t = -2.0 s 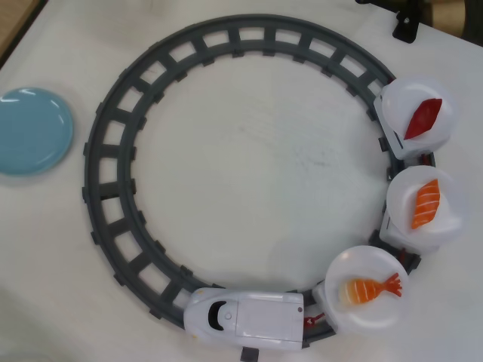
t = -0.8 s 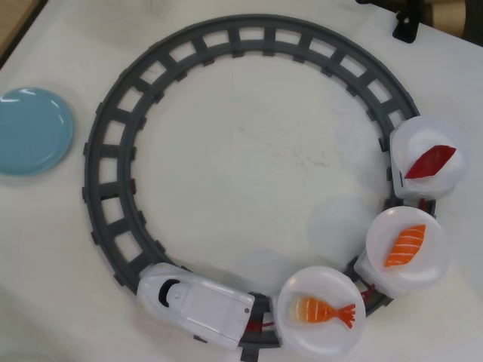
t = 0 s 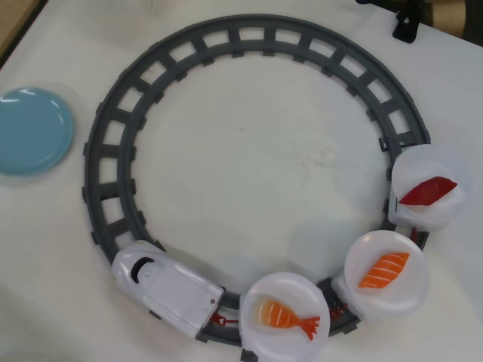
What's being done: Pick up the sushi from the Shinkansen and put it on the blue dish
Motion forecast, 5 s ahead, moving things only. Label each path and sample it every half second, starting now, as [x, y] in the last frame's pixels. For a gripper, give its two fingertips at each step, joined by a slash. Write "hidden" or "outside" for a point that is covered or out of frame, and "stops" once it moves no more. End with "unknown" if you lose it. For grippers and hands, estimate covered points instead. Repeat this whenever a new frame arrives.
orange salmon sushi: [384, 271] [367, 283] [350, 294] [331, 302] [310, 308] [289, 311] [267, 312] [246, 307] [223, 294] [199, 278] [147, 248]
shrimp sushi: [285, 317] [262, 316] [239, 314] [217, 309] [196, 302] [175, 292] [155, 278] [138, 261] [125, 244] [114, 226] [107, 208]
red tuna sushi: [428, 192] [422, 210] [415, 228] [404, 245] [393, 260] [379, 274] [363, 287] [344, 297] [323, 305] [303, 310] [282, 312]
white toy Shinkansen train with plates: [314, 268] [299, 272] [284, 274] [268, 274] [252, 274] [236, 271] [220, 267] [205, 260] [190, 251] [178, 243] [167, 232]
white robot gripper: outside outside outside outside outside outside [257, 324]/[238, 350] [255, 308]/[231, 326] [239, 292]/[217, 303] [210, 276]/[194, 287] outside

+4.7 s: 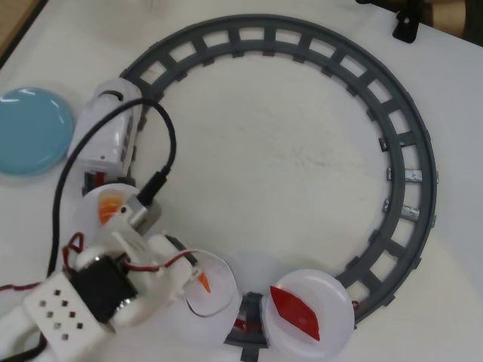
orange salmon sushi: [189, 271] [118, 232] [47, 193] [4, 169] hidden [8, 135] [32, 124] [30, 132] stops
shrimp sushi: [109, 219] [105, 200] [101, 181] [98, 162] [97, 143] [101, 124] [106, 106] [113, 87] [121, 72] [133, 59] [146, 46]
red tuna sushi: [295, 312] [273, 312] [251, 312] [229, 309] [206, 303] [187, 293] [168, 283] [150, 267] [136, 253] [126, 235] [116, 217]
white toy Shinkansen train with plates: [173, 239] [163, 228] [152, 217] [143, 205] [135, 191] [133, 177] [136, 164] [138, 150] [142, 136] [147, 125] [153, 114]
white robot gripper: [199, 270]/[185, 281] outside outside outside outside outside [26, 114]/[28, 130] [17, 118]/[18, 145] outside outside outside

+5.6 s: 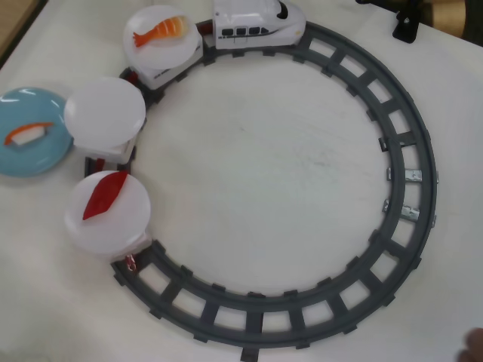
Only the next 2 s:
shrimp sushi: [162, 31] [178, 22] [195, 14] [213, 9] [223, 6]
red tuna sushi: [105, 195] [100, 175] [100, 155] [101, 136] [102, 124]
white toy Shinkansen train with plates: [161, 101] [170, 90] [180, 82] [192, 76] [199, 72]

